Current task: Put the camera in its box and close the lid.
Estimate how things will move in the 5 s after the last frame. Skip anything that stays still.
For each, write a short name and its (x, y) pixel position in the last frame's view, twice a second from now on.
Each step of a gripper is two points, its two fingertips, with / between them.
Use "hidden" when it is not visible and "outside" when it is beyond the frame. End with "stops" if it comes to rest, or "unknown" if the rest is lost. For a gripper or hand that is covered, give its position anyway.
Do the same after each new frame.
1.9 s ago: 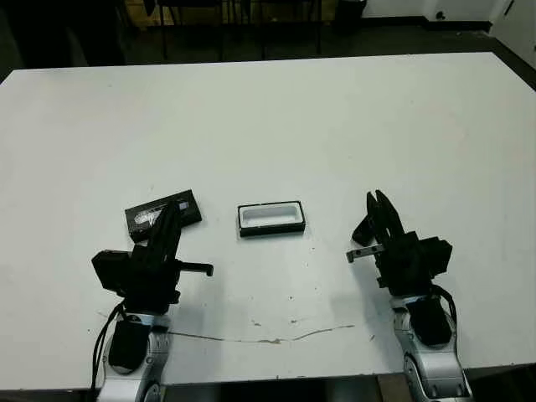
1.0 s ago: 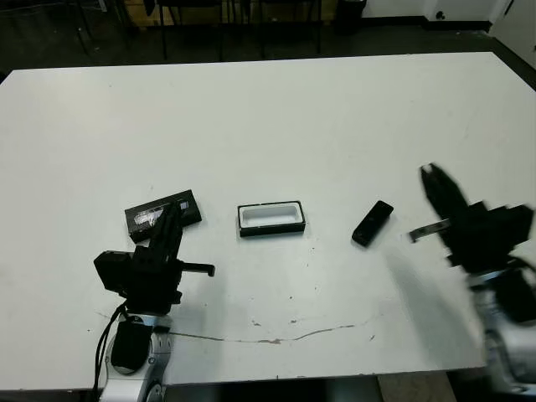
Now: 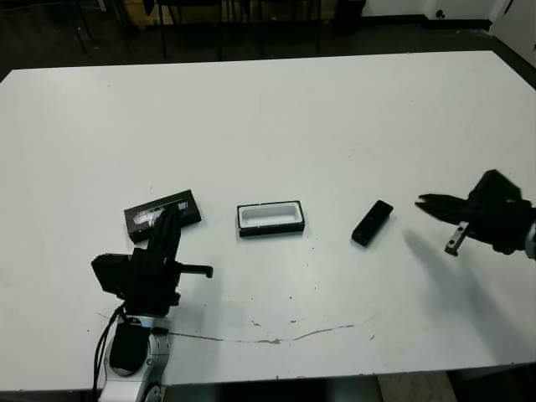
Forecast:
small black camera: (373, 224) (373, 224) (369, 222) (364, 220) (357, 219) (352, 219) (351, 219) stops
right gripper: (415, 203)/(418, 197) (403, 232)/(405, 225) (388, 222)/(391, 215) (375, 211)/(378, 204) (363, 202)/(365, 195) (352, 199)/(354, 193) (350, 200)/(352, 194) (348, 202)/(349, 196) (351, 203)/(359, 196) (360, 203)/(377, 194) (357, 215)/(388, 196)

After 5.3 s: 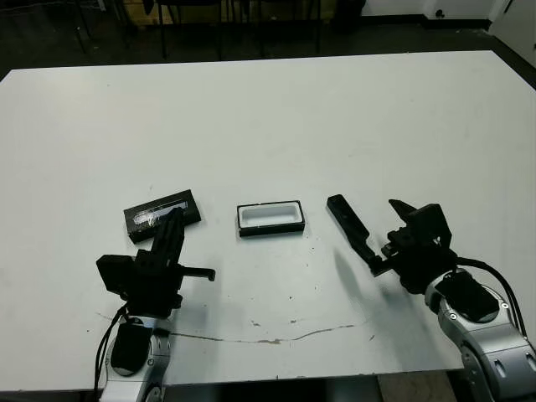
small black camera: (348, 219) (348, 219) (348, 219) (345, 219) (341, 210) (331, 170) (321, 129) (307, 158) (293, 186) (281, 210) (273, 213)
right gripper: (346, 232)/(389, 200) (336, 236)/(382, 210) (326, 240)/(375, 219) (334, 235)/(366, 222) (339, 224)/(357, 215) (334, 185)/(348, 170) (329, 146)/(338, 126) (318, 170)/(323, 150) (306, 195)/(307, 175) (296, 215)/(293, 195) (290, 217)/(287, 198)

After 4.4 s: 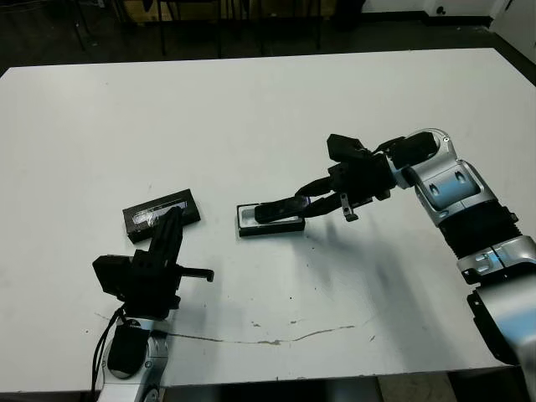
small black camera: (282, 209) (274, 212) (266, 215) stops
left gripper: (173, 208)/(180, 207) (175, 210)/(182, 209) (178, 212)/(184, 211) (176, 212)/(183, 211) (162, 205)/(170, 205) (115, 170)/(124, 174) (130, 167)/(141, 185) (144, 164)/(158, 197) (156, 165)/(171, 209) (154, 181)/(168, 223) (153, 197)/(168, 239)
right gripper: (297, 214)/(295, 194) (291, 217)/(288, 197) (285, 219)/(281, 200) (293, 191)/(295, 155) (318, 168)/(337, 115) (344, 188)/(370, 158) (353, 181)/(372, 159) (363, 175)/(373, 161) (370, 169)/(374, 163) stops

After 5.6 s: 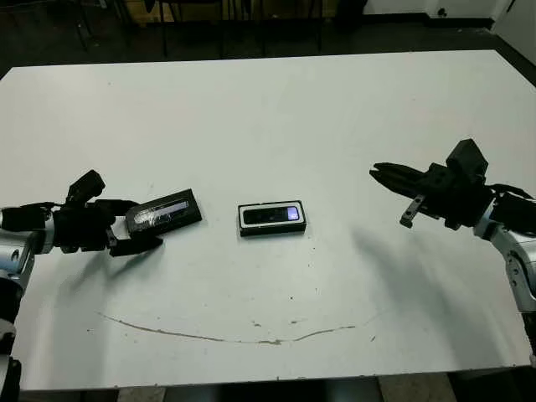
black box lid: (163, 216) (178, 207) (196, 202) (217, 203) (239, 204) (253, 206) (256, 209) (260, 211) (270, 214) (280, 216) (279, 216)
left gripper: (144, 205)/(163, 241) (155, 202)/(173, 232) (170, 199)/(187, 226) (191, 197)/(206, 224) (213, 195)/(225, 223) (228, 196)/(238, 224) (231, 200)/(240, 229) (235, 204)/(242, 234) (245, 204)/(251, 235) (255, 203)/(260, 235) (247, 203)/(252, 237)
right gripper: (369, 172)/(374, 165) (368, 173)/(372, 167) (366, 175)/(371, 169) (365, 178)/(369, 171) (364, 180)/(368, 174) (364, 182)/(368, 175) (365, 183)/(369, 176) stops

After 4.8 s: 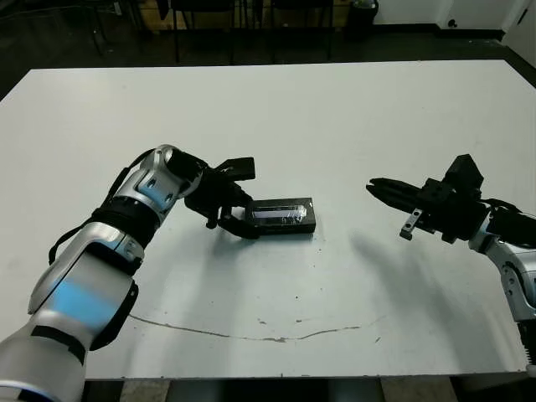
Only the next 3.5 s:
left gripper: (255, 203)/(260, 235) (235, 201)/(241, 239) (215, 199)/(222, 243) (203, 189)/(212, 233) (223, 152)/(238, 166) (261, 170)/(268, 171) (264, 203)/(270, 205) (267, 203)/(273, 205)

